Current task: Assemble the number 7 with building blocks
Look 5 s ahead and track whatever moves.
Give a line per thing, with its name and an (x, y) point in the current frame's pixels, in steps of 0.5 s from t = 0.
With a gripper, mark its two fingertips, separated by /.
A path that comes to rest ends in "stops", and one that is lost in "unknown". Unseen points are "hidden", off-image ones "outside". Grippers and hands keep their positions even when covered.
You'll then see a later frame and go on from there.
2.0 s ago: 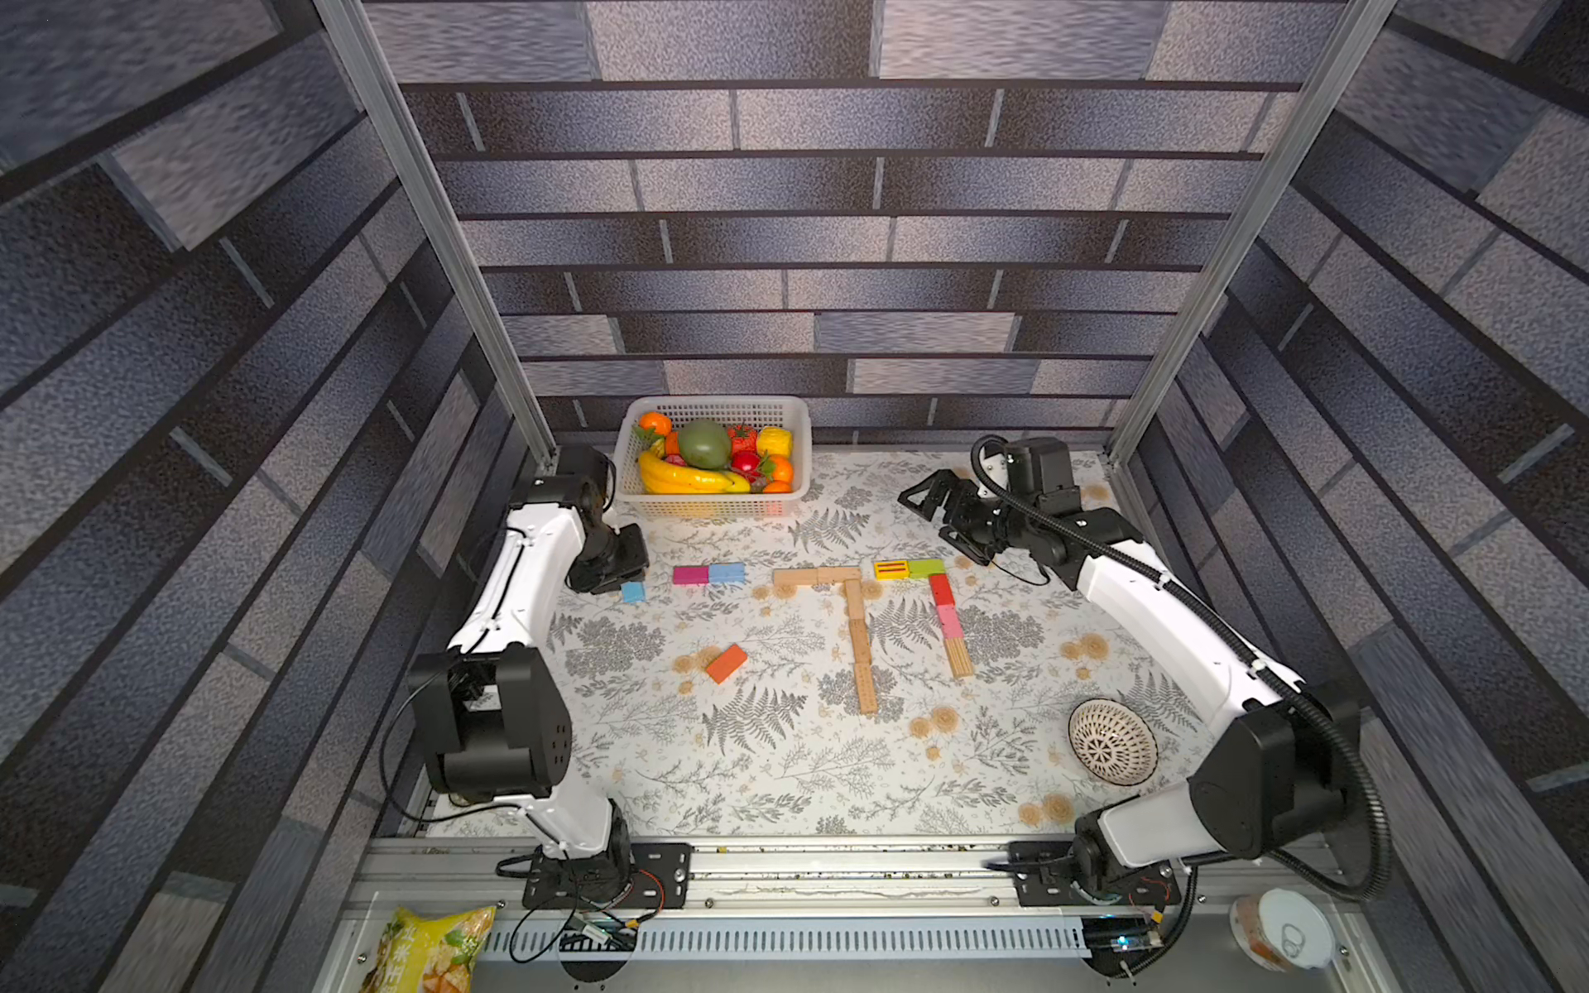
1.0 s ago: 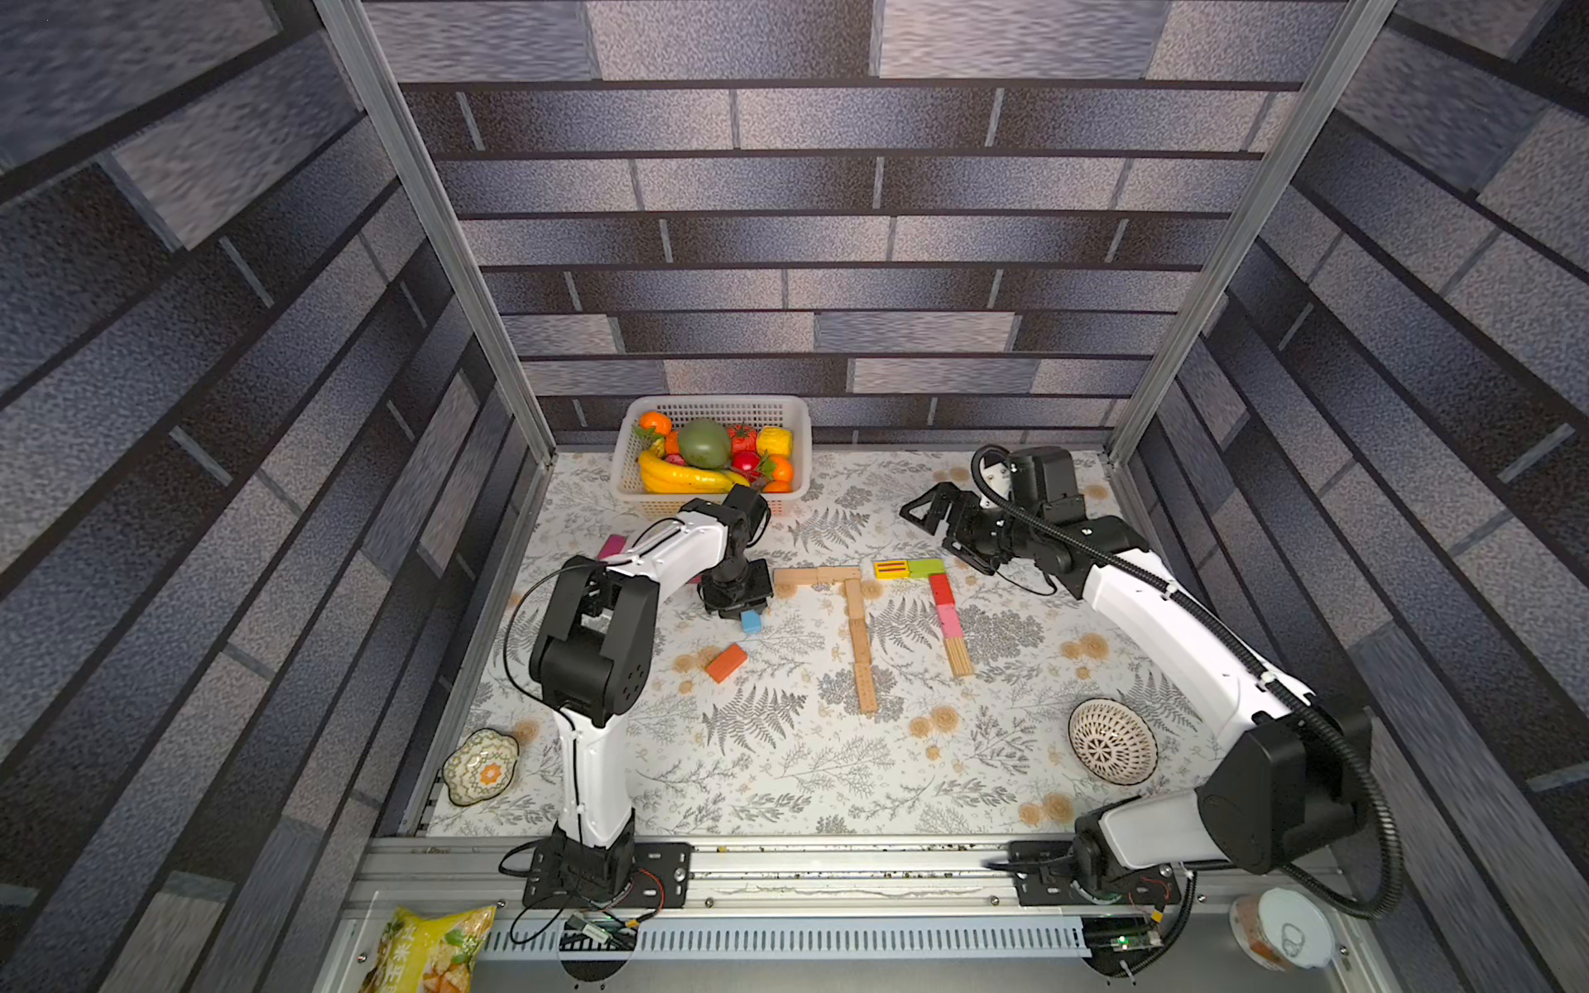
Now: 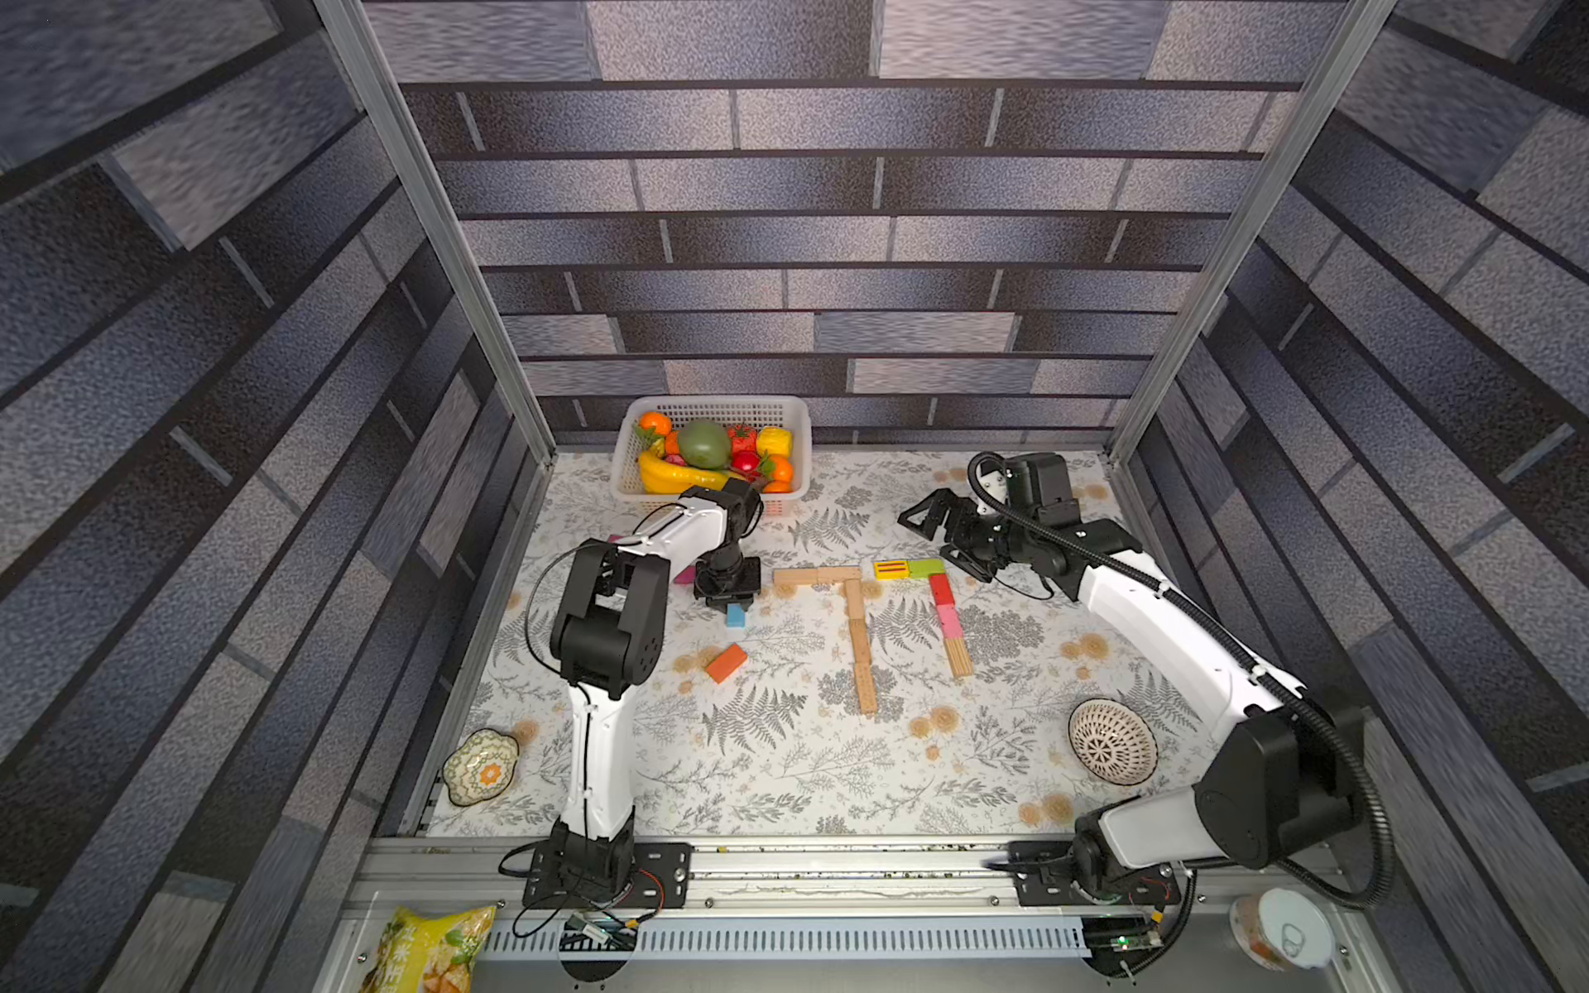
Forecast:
robot's left gripper: (727, 609)/(744, 608) (727, 603)/(743, 602) (728, 598)/(744, 597) (728, 598)/(745, 597) (723, 597)/(753, 595) (706, 588)/(740, 583) (651, 629)/(679, 606) (635, 654)/(655, 622) (627, 658)/(647, 626) stops
robot's right gripper: (902, 518)/(940, 550) (900, 517)/(938, 550) (899, 518)/(938, 551) (899, 519)/(937, 552) (899, 519)/(937, 552) (895, 525)/(933, 559) (774, 572)/(814, 594) (714, 585)/(755, 605) (708, 578)/(749, 599) (703, 573)/(744, 594) (718, 582)/(763, 601)

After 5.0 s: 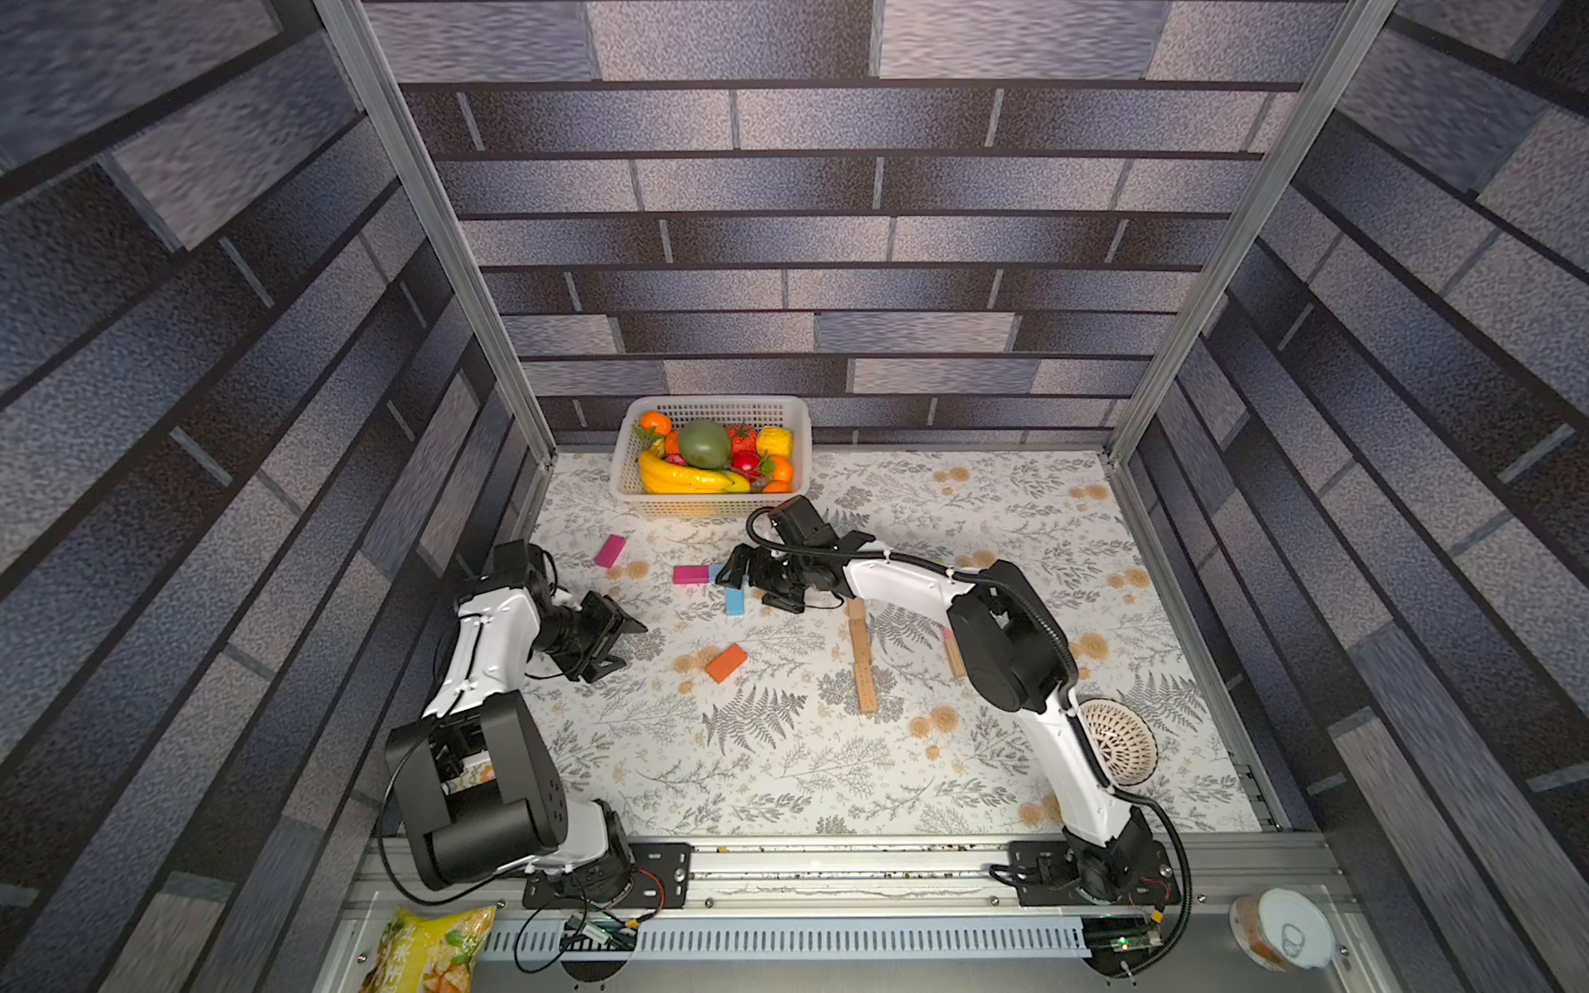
robot's left gripper: (624, 661)/(644, 629) (621, 660)/(641, 629) (620, 662)/(640, 630) (620, 662)/(640, 630) (620, 661)/(640, 630) (620, 661)/(640, 630) (618, 656)/(639, 624) (585, 611)/(617, 574) (580, 576)/(621, 559) (585, 570)/(625, 560) (591, 556)/(628, 547)
robot's right gripper: (716, 581)/(760, 600) (694, 593)/(740, 614) (686, 609)/(728, 638) (688, 598)/(726, 631) (692, 581)/(726, 616) (690, 577)/(724, 612) (688, 580)/(723, 612) (708, 527)/(751, 549) (846, 512)/(890, 539) (874, 516)/(917, 545) (880, 518)/(923, 547)

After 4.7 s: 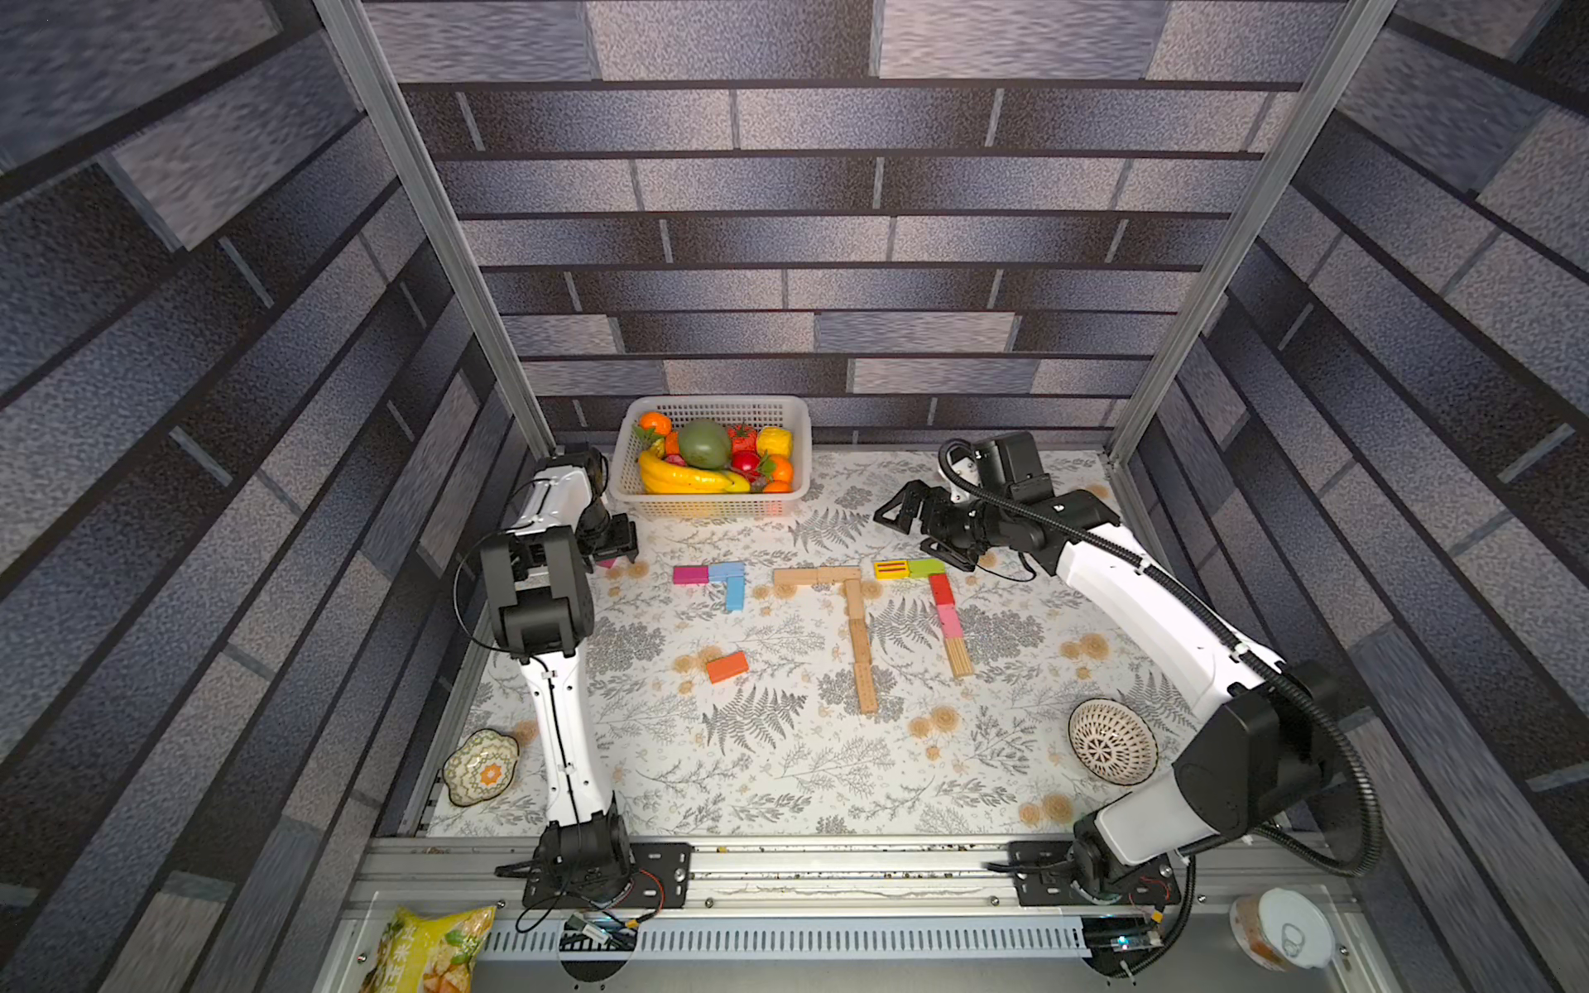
magenta block: (611, 551) (609, 551) (610, 562) (647, 586) (706, 616) (732, 631) stops
robot's left gripper: (592, 569)/(631, 560) (591, 552)/(626, 543) (604, 559)/(619, 555) (621, 586)/(637, 581) (713, 611)/(730, 607) (727, 640)/(744, 637) stops
robot's right gripper: (878, 516)/(921, 544) (879, 520)/(922, 550) (877, 515)/(919, 547) (882, 522)/(921, 556) (894, 538)/(933, 571) stops

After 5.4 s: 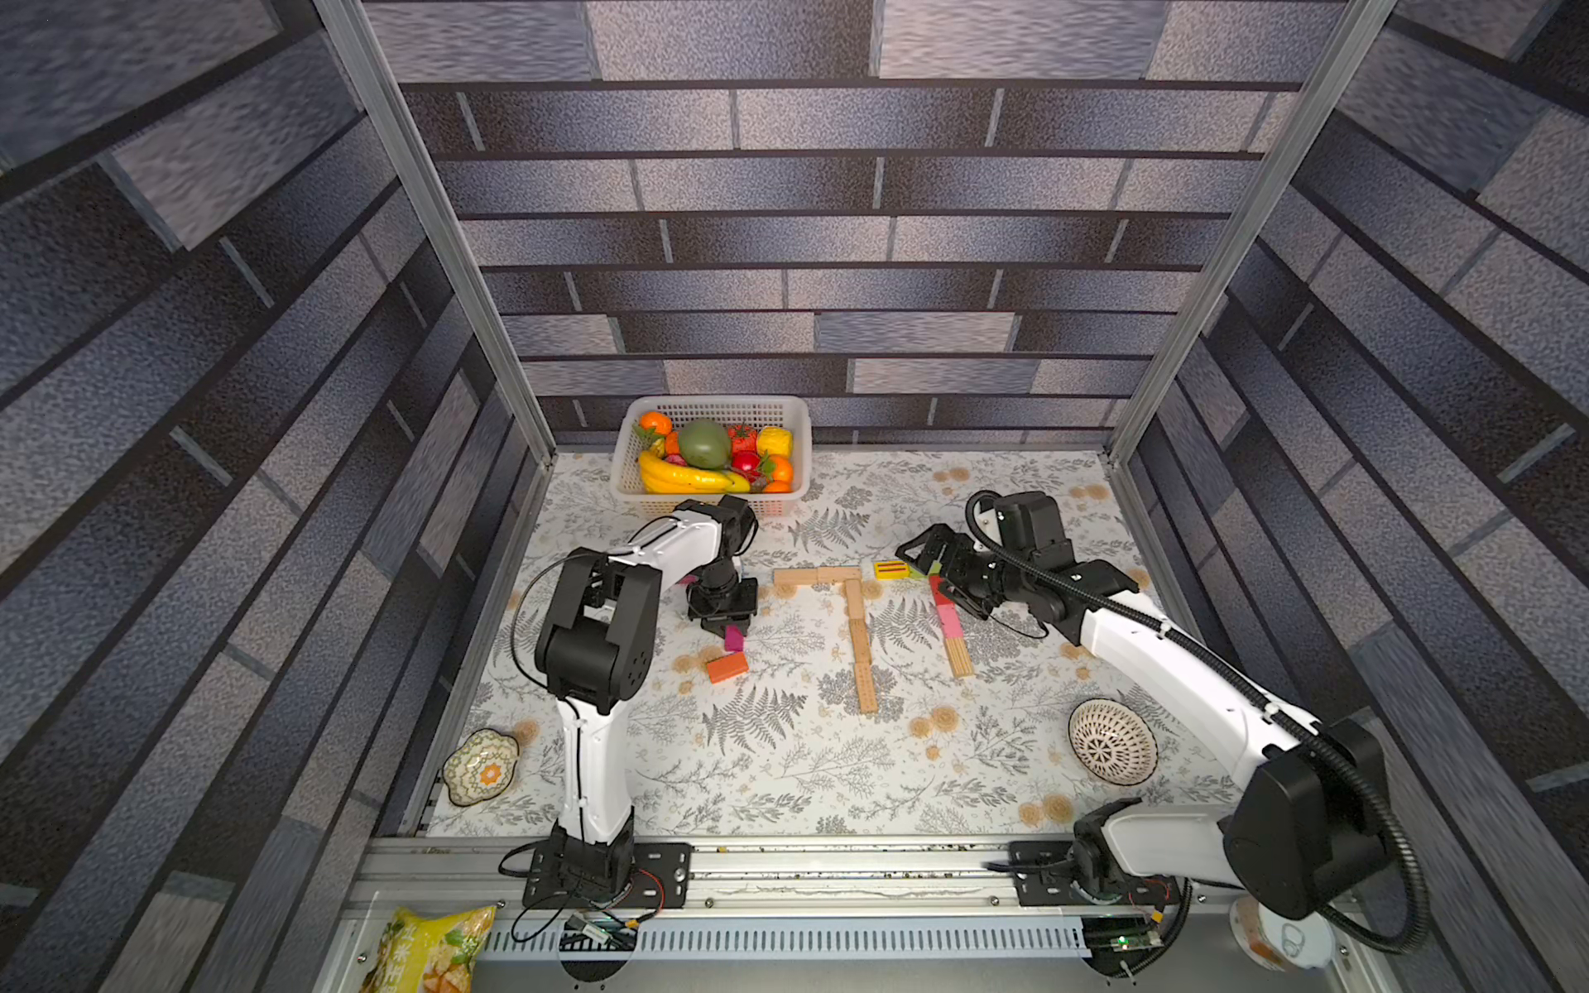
robot's left gripper: (728, 635)/(746, 634) (728, 631)/(746, 630) (725, 630)/(745, 629) (719, 631)/(751, 628) (713, 652)/(749, 651) (720, 675)/(756, 677) (729, 684)/(748, 684) (728, 678)/(746, 678) (721, 674)/(740, 673) stops

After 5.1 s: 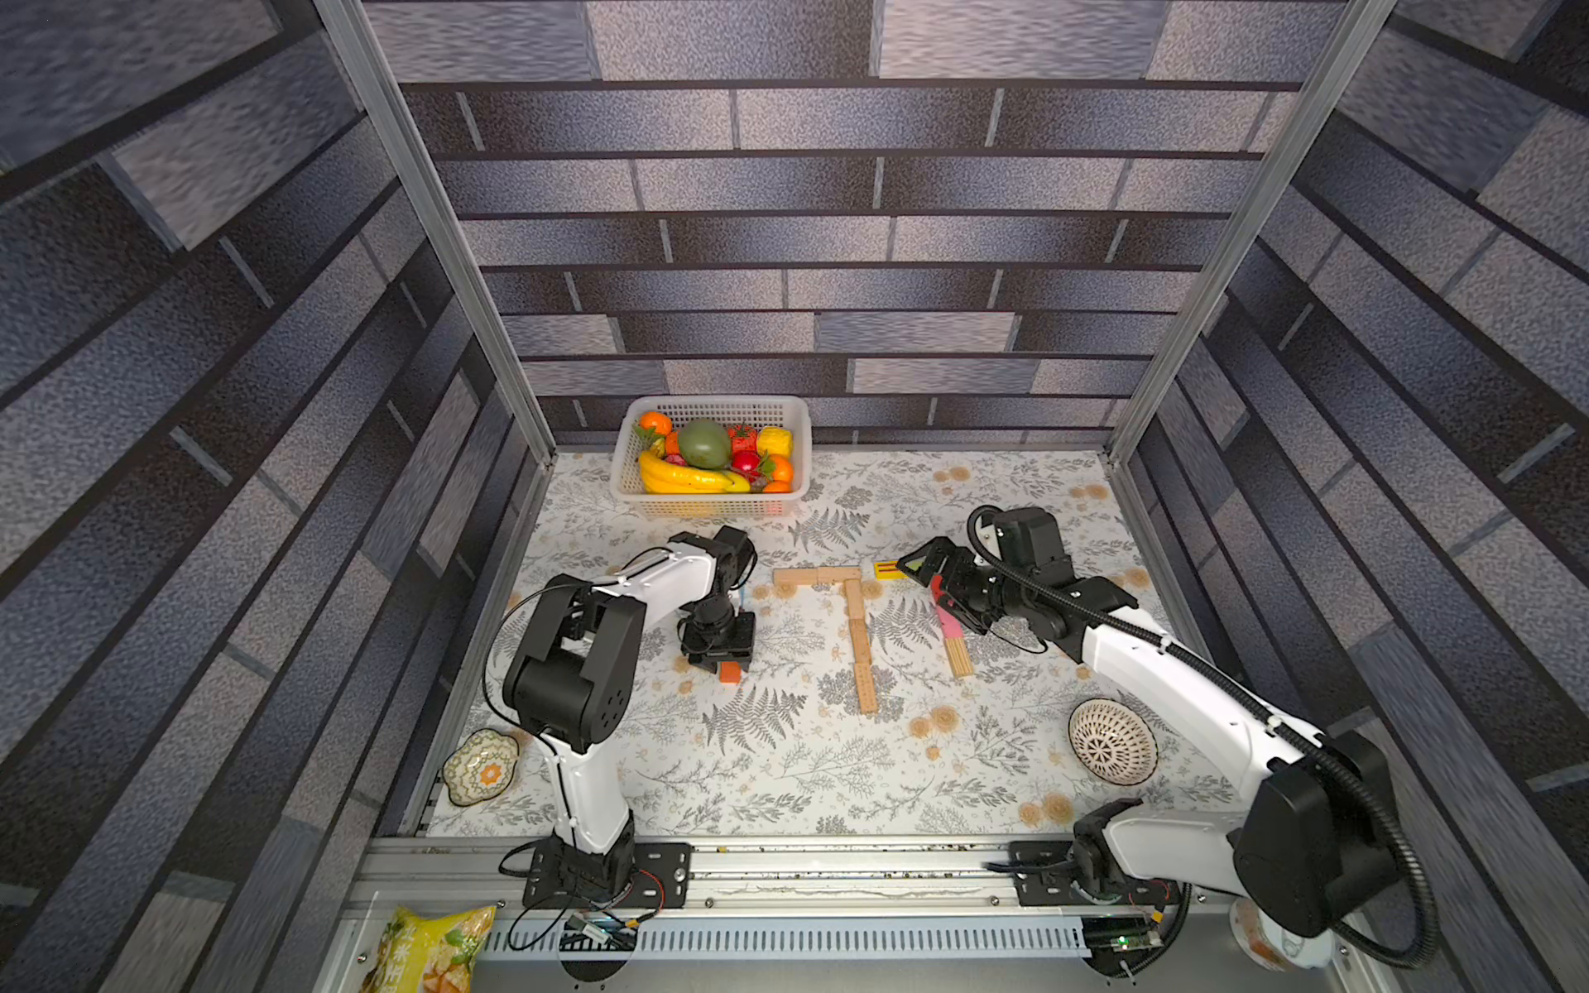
robot's left gripper: (717, 669)/(746, 668) (717, 662)/(750, 660) (653, 641)/(682, 619) (646, 672)/(671, 645) (647, 674)/(673, 645) (647, 675)/(672, 646) (647, 674)/(671, 646) (647, 674)/(671, 646) (648, 675)/(673, 646) (648, 665)/(672, 637) (648, 634)/(676, 605)
robot's right gripper: (897, 565)/(935, 600) (885, 572)/(925, 606) (779, 573)/(821, 599) (721, 610)/(763, 634) (712, 605)/(751, 631) (708, 601)/(745, 629) (707, 600)/(744, 629) (706, 600)/(743, 628) (707, 599)/(743, 628) (711, 597)/(752, 619) (726, 526)/(773, 537)

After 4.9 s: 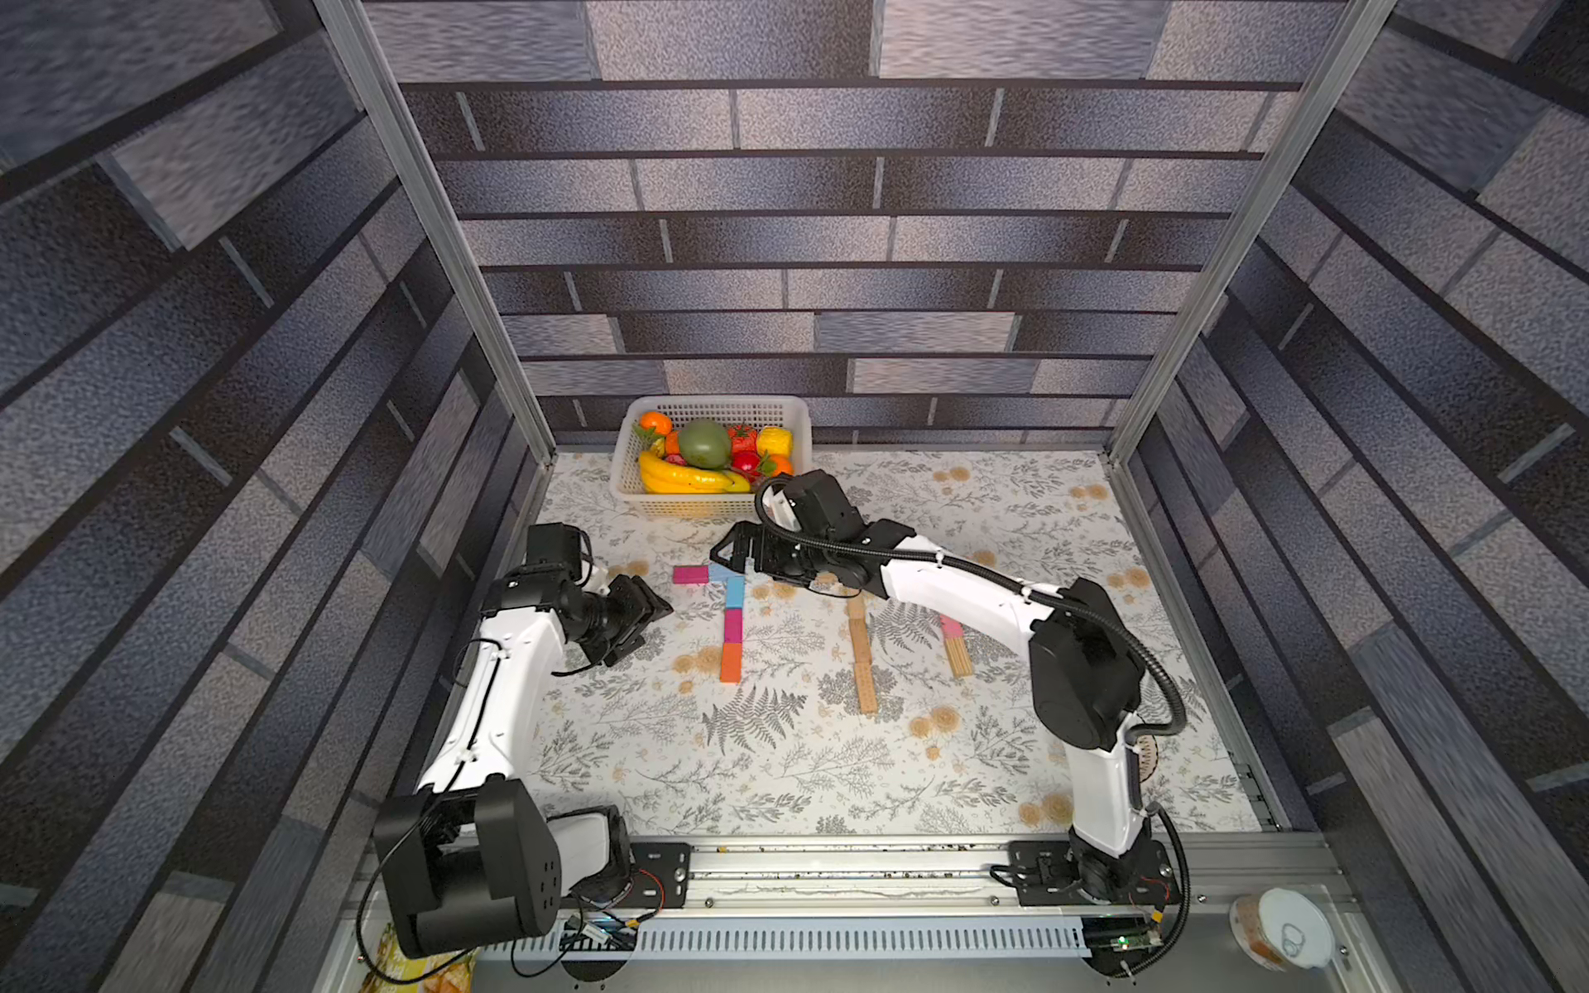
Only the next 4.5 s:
robot's left gripper: (645, 639)/(672, 609) (639, 629)/(685, 588) (626, 585)/(675, 550) (600, 556)/(656, 535) (566, 583)/(630, 560) (529, 616)/(592, 581) (523, 611)/(582, 574) (561, 598)/(618, 574) (593, 591)/(650, 579) (592, 587)/(649, 574)
robot's right gripper: (714, 553)/(760, 565) (822, 467)/(873, 474) (978, 487)/(1048, 485) (1046, 513)/(1131, 518) (1036, 555)/(1111, 566) (1033, 569)/(1097, 584) (1038, 569)/(1099, 585) (1037, 566)/(1097, 582) (1029, 561)/(1088, 576) (1027, 561)/(1086, 574)

